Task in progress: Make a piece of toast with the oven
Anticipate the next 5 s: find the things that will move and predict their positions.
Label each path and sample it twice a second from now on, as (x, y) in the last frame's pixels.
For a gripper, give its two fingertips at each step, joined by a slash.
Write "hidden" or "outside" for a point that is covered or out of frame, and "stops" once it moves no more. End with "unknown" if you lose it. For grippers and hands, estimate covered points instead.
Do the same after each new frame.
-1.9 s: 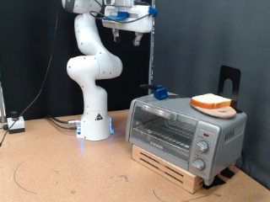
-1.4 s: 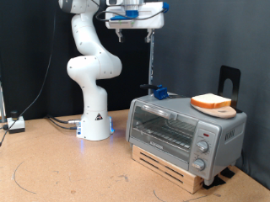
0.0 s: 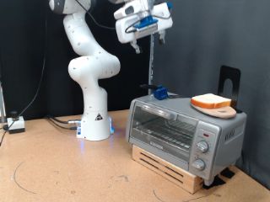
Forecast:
glass toaster oven door with handle: (162, 132) (162, 132) (162, 132) (162, 132) (162, 132) (162, 132) (162, 132) (161, 132) (158, 134) (156, 136) (153, 139)
gripper: (141, 52)/(160, 45) (141, 57)/(160, 49) (135, 69)/(153, 61) (142, 69)/(157, 58) (134, 83)/(149, 74) (133, 94)/(148, 84) (131, 108)/(147, 99) (132, 115)/(147, 106) (125, 119)/(142, 110) (121, 132)/(140, 125) (122, 139)/(141, 131)

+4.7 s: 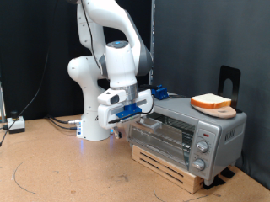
glass toaster oven door with handle: (154, 138) (152, 141) (151, 142) (149, 146) (146, 150) (143, 158) (140, 168) stops
gripper: (120, 137)/(140, 129) (122, 140)/(142, 131) (121, 142)/(141, 134) (119, 143)/(140, 134) (111, 152)/(133, 145) (106, 168)/(129, 162) (103, 180)/(127, 174) (90, 183)/(115, 177) (92, 180)/(116, 172) (104, 157)/(125, 142) (108, 130)/(124, 113)

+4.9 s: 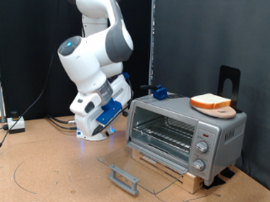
gripper: (108, 134)/(125, 117) (107, 119)/(123, 102) (132, 99)/(134, 81) (135, 83)/(127, 71) (146, 70)/(135, 60) (151, 55)/(138, 49) (155, 51)/(144, 48) (156, 59)/(144, 54) (157, 66)/(146, 62) (158, 72)/(147, 68) (159, 84)/(148, 79)

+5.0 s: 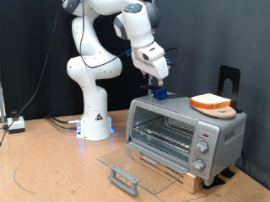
black-handled fork with blue grip block: (161, 92) (161, 92) (161, 92) (161, 92) (161, 92) (161, 91) (162, 86) (162, 77) (153, 80) (139, 83) (132, 87)
gripper: (159, 84)/(148, 79) (163, 90)/(151, 83) (165, 92)/(154, 86) (166, 94)/(154, 88) (166, 95)/(155, 90) (165, 95)/(157, 91) (165, 91)/(160, 88) (165, 77)/(159, 75) (157, 82)/(154, 80) (136, 86)/(135, 84) (132, 90)/(131, 87)

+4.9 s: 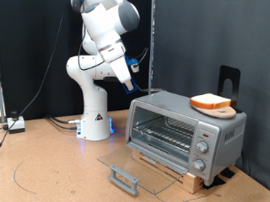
black-handled fork with blue grip block: (131, 85) (138, 95) (144, 96) (149, 97) (155, 98) (161, 98) (167, 97) (173, 97) (179, 97) (184, 98) (187, 97)
slice of bread: (211, 101) (211, 101) (211, 101) (211, 101) (211, 101) (211, 101) (211, 101) (211, 101) (212, 101) (213, 101) (215, 98)
gripper: (131, 88)/(130, 86) (138, 98)/(136, 95) (141, 100)/(138, 96) (149, 100)/(146, 97) (155, 101)/(152, 98) (162, 98)/(159, 95) (167, 97)/(164, 94) (173, 100)/(170, 97) (179, 100)/(176, 97) (184, 100)/(181, 98) (188, 100)/(185, 98)

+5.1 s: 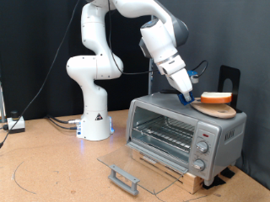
black-handled fork with blue grip block: (188, 97) (183, 96) (171, 95) (154, 94) (139, 95) (114, 96) (102, 100) (92, 110) (95, 122) (113, 127) (131, 124)
slice of bread: (216, 98) (212, 96) (199, 93) (183, 92) (167, 91) (145, 95) (133, 100) (123, 111) (125, 124) (140, 127) (155, 125)
gripper: (188, 100)/(185, 97) (183, 98)/(180, 96) (169, 97)/(167, 94) (154, 96)/(151, 93) (139, 97)/(136, 94) (113, 99)/(112, 96) (96, 101)/(97, 98) (92, 113)/(91, 109) (89, 129)/(88, 124) (113, 131)/(109, 126) (134, 130)/(128, 126)

